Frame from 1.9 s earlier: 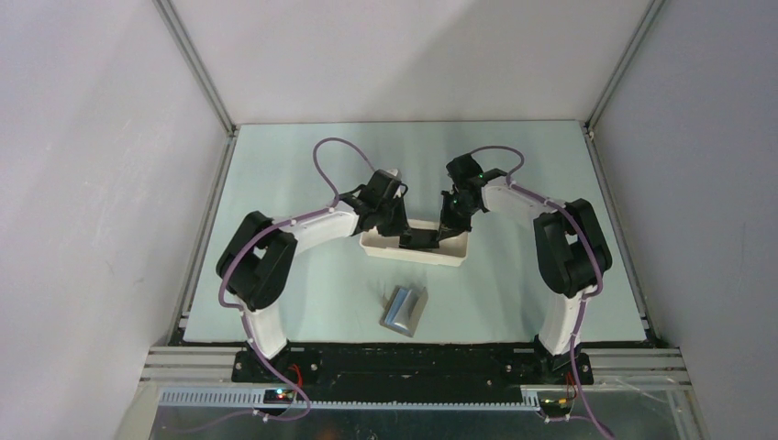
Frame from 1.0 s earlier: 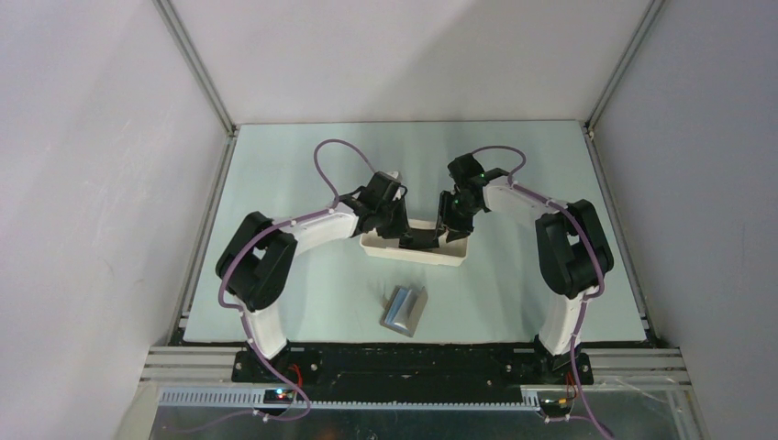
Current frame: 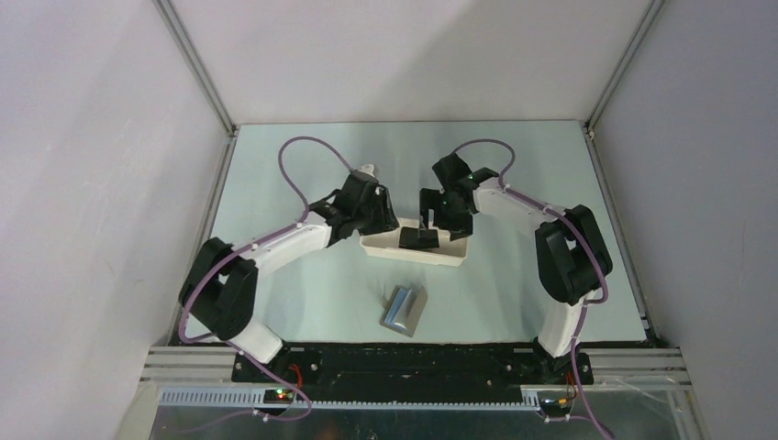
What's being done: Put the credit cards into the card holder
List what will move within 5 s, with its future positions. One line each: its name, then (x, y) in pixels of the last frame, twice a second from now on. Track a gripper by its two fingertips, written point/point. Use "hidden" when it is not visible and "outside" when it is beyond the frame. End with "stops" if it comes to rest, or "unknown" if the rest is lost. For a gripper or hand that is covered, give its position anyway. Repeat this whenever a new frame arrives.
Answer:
black credit card: (419, 238) (419, 238) (419, 238) (419, 238) (419, 238) (419, 238) (424, 238) (434, 239) (444, 240) stops
robot's left gripper: (382, 226)/(397, 224) (342, 227)/(364, 221) (341, 232)/(363, 226) (342, 237)/(364, 232) (344, 241)/(365, 236) (345, 241)/(366, 236) (345, 241)/(366, 236) (353, 242)/(374, 237) (380, 234)/(400, 231) (390, 231)/(409, 229) (391, 231)/(409, 229)
robot's right gripper: (420, 235)/(449, 238) (404, 232)/(436, 231) (407, 239)/(439, 237) (406, 239)/(438, 237) (404, 239)/(436, 235) (403, 238)/(432, 234) (412, 236)/(440, 233) (416, 227)/(446, 227) (434, 230)/(460, 235) (436, 229)/(462, 231) (432, 239)/(450, 235)

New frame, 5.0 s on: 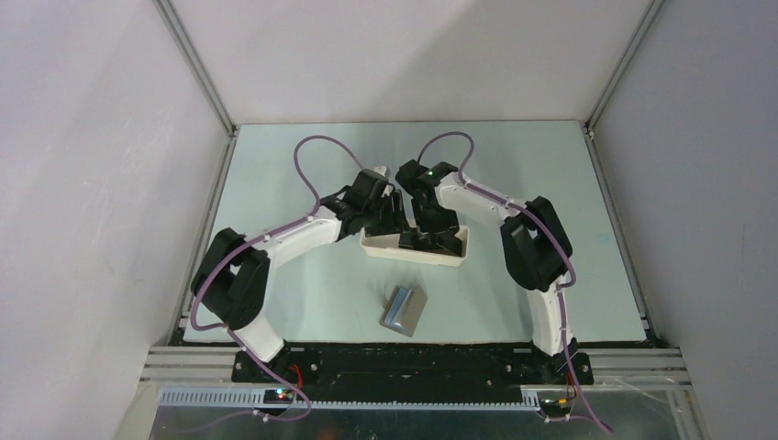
black credit card: (449, 243) (451, 241) (447, 219) (451, 227) (436, 267) (432, 275) (421, 270) (401, 244) (402, 237) (402, 235) (411, 236)
robot's left gripper: (391, 231)/(409, 229) (390, 231)/(408, 229) (385, 222)/(405, 221) (385, 213)/(402, 223) (425, 267)/(428, 282) (432, 272)/(434, 281) (434, 274)/(434, 274) (405, 239)/(405, 239) (406, 231)/(406, 231) (406, 231)/(406, 231) (388, 233)/(395, 236)
robot's right gripper: (433, 240)/(451, 236) (451, 233)/(451, 233) (454, 221)/(454, 221) (455, 222)/(455, 222) (438, 258)/(438, 258) (432, 268)/(432, 268) (429, 260)/(441, 249) (429, 247)/(440, 241) (409, 246)/(411, 243) (405, 240)/(405, 240) (413, 239)/(413, 239)

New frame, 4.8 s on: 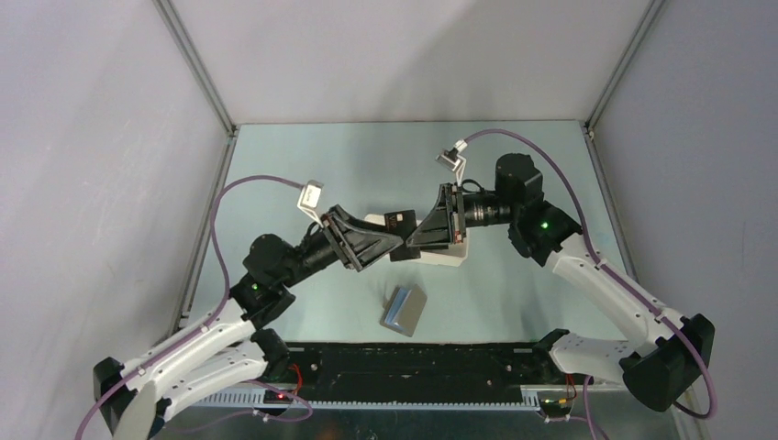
black credit card: (402, 235) (431, 238) (443, 245) (444, 261) (449, 284) (446, 298) (446, 307) (447, 312) (448, 307) (446, 290) (448, 286)
grey card holder with blue sleeves: (404, 310) (404, 310) (404, 310) (406, 313) (418, 320) (419, 320) (419, 320) (418, 320) (418, 320) (417, 320) (427, 323)
robot's left gripper: (397, 228)/(401, 235) (380, 269)/(392, 264) (396, 295)/(399, 294) (433, 307)/(435, 307) (441, 318)/(451, 318) (434, 311)/(449, 311) (411, 304)/(419, 302) (402, 307)/(405, 306) (407, 307)/(411, 306) (422, 314)/(430, 311) (450, 325)/(460, 323)
robot's right gripper: (406, 240)/(406, 240) (437, 242)/(437, 242) (446, 251)/(446, 251) (447, 266)/(447, 266) (451, 288)/(451, 288) (446, 304)/(446, 304) (448, 312)/(448, 312) (451, 314)/(451, 314) (451, 315)/(451, 315) (450, 291)/(450, 291) (444, 292)/(444, 292)

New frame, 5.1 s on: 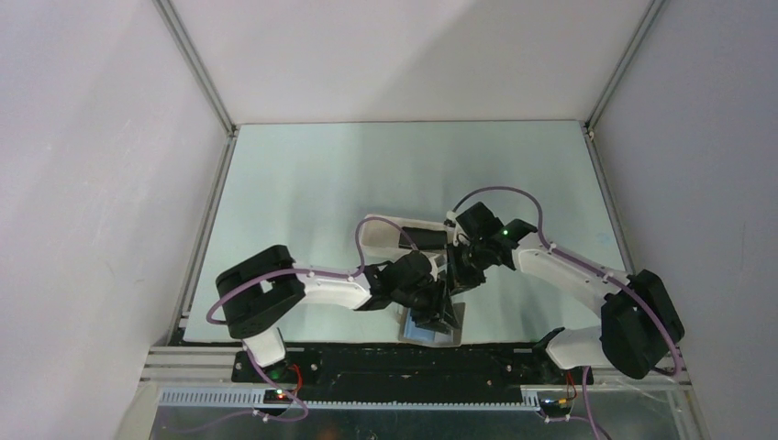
black credit card: (449, 284) (452, 302) (454, 315) (452, 318) (445, 311) (430, 294) (425, 293) (421, 298) (417, 299) stops
grey card holder with blue sleeves: (430, 323) (433, 324) (438, 325) (439, 325) (436, 314) (427, 292) (419, 295) (412, 299) (406, 301) stops
robot's left gripper: (449, 330)/(460, 328) (439, 324)/(452, 321) (399, 309)/(414, 305) (409, 309)/(425, 305) (424, 314)/(424, 314) (408, 283)/(408, 283) (402, 287)/(402, 287) (389, 294)/(400, 293) (393, 268)/(395, 268) (385, 300)/(385, 300) (388, 299)/(388, 299)
robot's right gripper: (445, 294)/(445, 294) (454, 312)/(454, 312) (456, 318)/(456, 318) (456, 320)/(456, 320) (451, 318)/(451, 318) (427, 296)/(427, 296) (430, 294)/(430, 294) (422, 303)/(422, 303) stops

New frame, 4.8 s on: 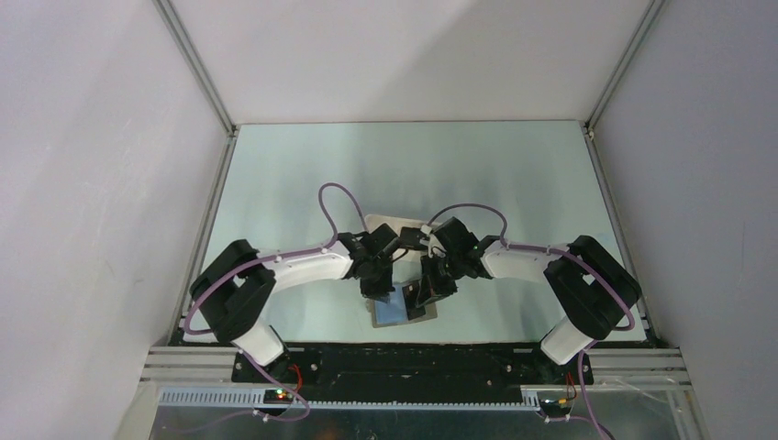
black credit card: (413, 300) (415, 305) (416, 308) (416, 306) (415, 305) (415, 305) (413, 300) (412, 300) (408, 300) (403, 300) (397, 301)
robot's right gripper: (417, 304)/(417, 304) (419, 309)/(419, 309) (419, 312)/(419, 312) (420, 310)/(420, 310) (418, 309)/(418, 309) (418, 308)/(418, 308) (417, 304)/(417, 304) (416, 304)/(416, 304) (411, 304)/(411, 304) (401, 303)/(401, 303) (399, 304)/(399, 304)

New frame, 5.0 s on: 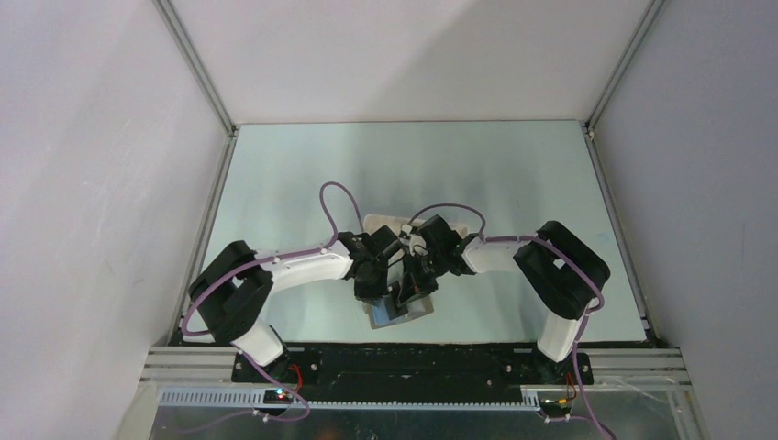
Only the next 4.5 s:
black credit card: (396, 301) (390, 303) (389, 303) (385, 305) (384, 308) (383, 309) (383, 310) (395, 313) (401, 314) (406, 314)
grey card holder with blue sleeves: (399, 304) (397, 303) (397, 303) (396, 303) (396, 305) (396, 307) (395, 309) (405, 311) (410, 312) (415, 311)
robot's left gripper: (379, 304)/(379, 304) (362, 300)/(366, 300) (368, 302)/(368, 302) (366, 304)/(366, 304) (367, 303)/(367, 303) (369, 303)/(369, 303) (369, 302)/(369, 302) (375, 298)/(375, 298) (382, 297)/(385, 296) (395, 302)/(403, 298)
robot's right gripper: (398, 304)/(398, 304) (383, 304)/(398, 304) (376, 310)/(396, 305) (371, 315)/(391, 307) (370, 317)/(387, 310) (369, 316)/(387, 312) (364, 314)/(387, 315) (381, 323)/(407, 316) (390, 320)/(416, 313) (415, 317)/(424, 314)

